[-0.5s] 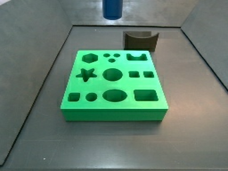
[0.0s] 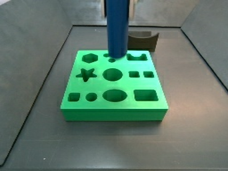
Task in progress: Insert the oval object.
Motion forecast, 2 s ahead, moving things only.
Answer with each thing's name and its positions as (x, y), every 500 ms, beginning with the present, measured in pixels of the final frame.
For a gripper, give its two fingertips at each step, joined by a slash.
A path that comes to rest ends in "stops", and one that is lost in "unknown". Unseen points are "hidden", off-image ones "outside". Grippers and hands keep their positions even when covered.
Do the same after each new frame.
blue oval peg: (118, 25) (110, 58) (109, 80) (110, 78) (113, 76)
robot gripper: (104, 17)/(131, 19) (99, 52)/(122, 58) (100, 72)/(117, 82) (104, 69)/(115, 82) (110, 67)/(116, 80)

